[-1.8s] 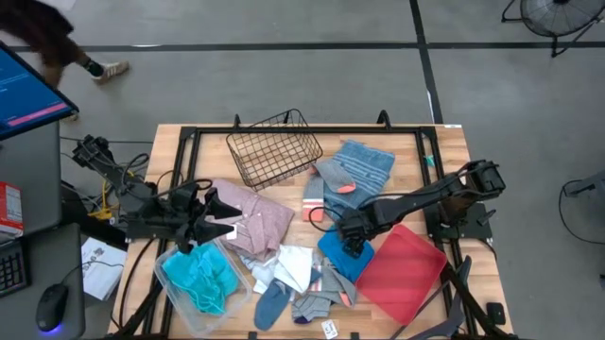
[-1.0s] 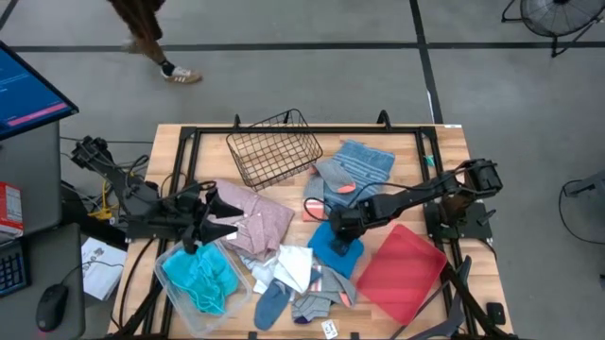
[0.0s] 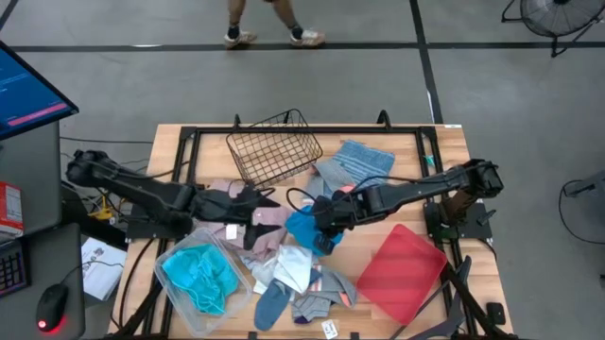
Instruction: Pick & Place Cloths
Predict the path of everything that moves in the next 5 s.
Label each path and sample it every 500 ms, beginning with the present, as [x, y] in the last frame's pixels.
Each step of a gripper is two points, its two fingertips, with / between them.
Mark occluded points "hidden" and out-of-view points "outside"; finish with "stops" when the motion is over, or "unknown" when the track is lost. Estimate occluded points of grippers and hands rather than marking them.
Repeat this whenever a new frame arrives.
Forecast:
blue cloth: [313, 230] [311, 231] [309, 232] [303, 233] [298, 235] [252, 265] [214, 281] [204, 281] [203, 287] [205, 298] [208, 302]
robot's left gripper: [281, 206]/[282, 226] [296, 211]/[295, 230] [300, 217]/[300, 236] [301, 226]/[299, 235] [295, 227]/[295, 228] [234, 247]/[234, 247] [203, 278]/[203, 278] [201, 275]/[201, 275] [199, 277]/[199, 280] [176, 292]/[173, 295] [195, 293]/[194, 293]
robot's right gripper: [316, 227]/[317, 226] [315, 228]/[315, 228] [313, 230]/[314, 229] [308, 237]/[308, 236] [309, 234]/[310, 231] [320, 225]/[321, 220] [316, 236]/[317, 231] [316, 243]/[317, 238] stops

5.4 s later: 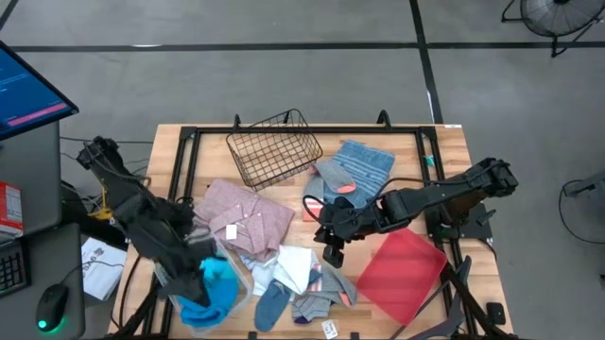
blue cloth: [208, 302] [208, 302] [209, 298] [210, 290] stops
grey sock with pink cuff: [323, 185] [323, 185] [323, 185] [323, 185] [323, 185] [323, 185] [322, 187] [320, 191] [363, 234] [381, 250] [385, 259]
robot's left gripper: [207, 308]/[207, 308] [211, 334]/[211, 334] [211, 293]/[211, 293] [207, 265]/[207, 265] [209, 268]/[211, 273] [221, 222]/[220, 227] [223, 204]/[222, 209] stops
robot's right gripper: [314, 239]/[316, 234] [314, 236]/[315, 232] [316, 237]/[318, 232] [329, 217]/[332, 214] [333, 197]/[339, 191] [336, 178]/[349, 168] [334, 183]/[346, 173] [336, 178]/[336, 177] [378, 224]/[378, 224] [416, 246]/[416, 246] [420, 268]/[420, 268]

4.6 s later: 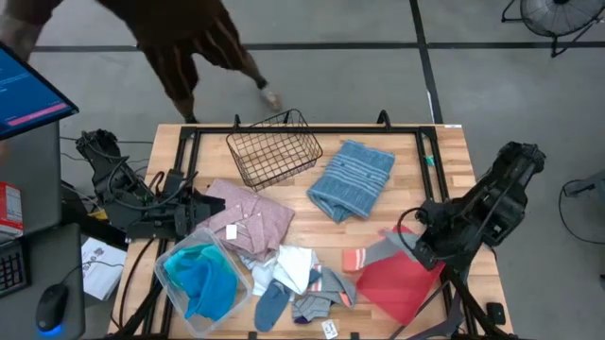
grey sock with pink cuff: [383, 251] [386, 261] [402, 262] [390, 254] [387, 254] [386, 254] [386, 254] [386, 254] [386, 255] [388, 261] [393, 271]
robot's right gripper: [418, 244]/[418, 244] [430, 287]/[430, 287] [470, 285]/[470, 285] [428, 263]/[428, 263] [398, 260]/[400, 258] [373, 266]/[386, 251] [360, 254]/[371, 235] [363, 254]/[369, 233] [365, 256]/[369, 239] [371, 268]/[371, 268] [403, 288]/[405, 283]

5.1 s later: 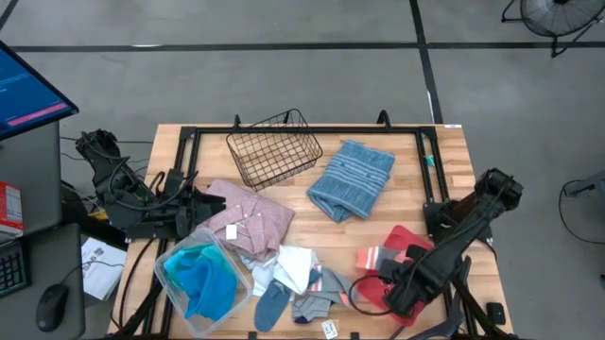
grey sock with pink cuff: [331, 284] [331, 284] [331, 284] [331, 284] [331, 284] [331, 284] [331, 284] [331, 284] [331, 281] [333, 272] [334, 263]
robot's right gripper: [401, 289]/[405, 279] [365, 260]/[374, 237] [360, 257]/[365, 235] [361, 264]/[363, 245] [360, 254]/[360, 253] [401, 269]/[401, 269] [400, 279]/[405, 265] [348, 259]/[356, 241] [327, 275]/[332, 256] [330, 277]/[330, 276] [344, 258]/[344, 258]

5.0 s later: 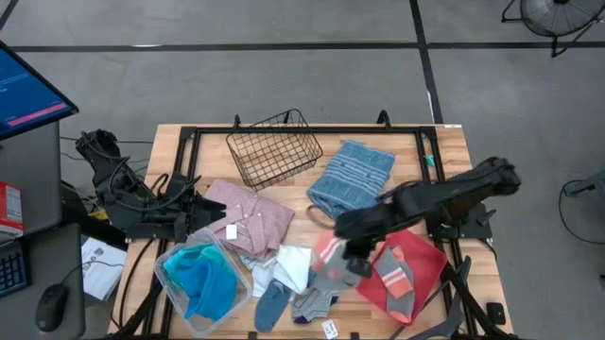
grey sock with pink cuff: [334, 263] [368, 259] [403, 255] [403, 263] [403, 271] stops
robot's left gripper: [226, 207]/[226, 213] [226, 207]/[226, 213] [226, 207]/[226, 213] [226, 207]/[226, 213] [226, 207]/[226, 213] [259, 225]/[258, 241] [298, 246]/[294, 264] [299, 254]/[295, 270] [295, 260]/[295, 261] [298, 238]/[298, 238] [286, 252]/[282, 262]
robot's right gripper: [344, 258]/[344, 258] [419, 256]/[419, 256] [436, 261]/[436, 261] [397, 286]/[397, 285] [403, 294]/[407, 279] [385, 277]/[393, 255] [383, 273]/[391, 252] [384, 273]/[390, 252] [384, 273]/[390, 253] [382, 270]/[388, 250] [380, 269]/[387, 249]

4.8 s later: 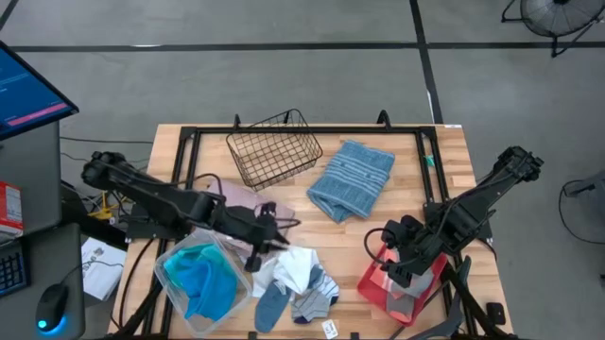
blue cloth: [208, 286] [208, 286] [208, 286] [208, 286] [208, 286] [208, 286] [205, 286] [205, 286] [212, 285] [219, 285] [224, 290]
white cloth: [285, 268] [285, 268] [286, 267] [284, 255] [253, 234] [180, 294] [214, 284] [214, 285] [219, 277] [226, 272] [233, 282]
clear plastic bin: [203, 282] [203, 282] [203, 282] [203, 282] [203, 282] [203, 282] [203, 282] [203, 282] [207, 280] [212, 279] [219, 284]
turquoise cloth: [201, 277] [201, 277] [201, 277] [201, 277] [201, 277] [201, 277] [201, 277] [201, 277] [206, 275] [210, 274] [215, 277]
robot's left gripper: [289, 245]/[288, 249] [288, 253]/[282, 270] [286, 255]/[284, 263] [288, 246]/[288, 246] [228, 211]/[228, 211] [188, 270]/[188, 270] [196, 260]/[196, 260] [197, 268]/[197, 268] [203, 263]/[203, 264] [209, 261]/[209, 261] [219, 278]/[219, 280]
robot's right gripper: [381, 269]/[387, 248] [380, 269]/[386, 249] [379, 270]/[386, 250] [377, 269]/[384, 248] [375, 265]/[382, 245] [373, 263]/[381, 244] [371, 261]/[380, 242] [370, 258]/[379, 239] stops

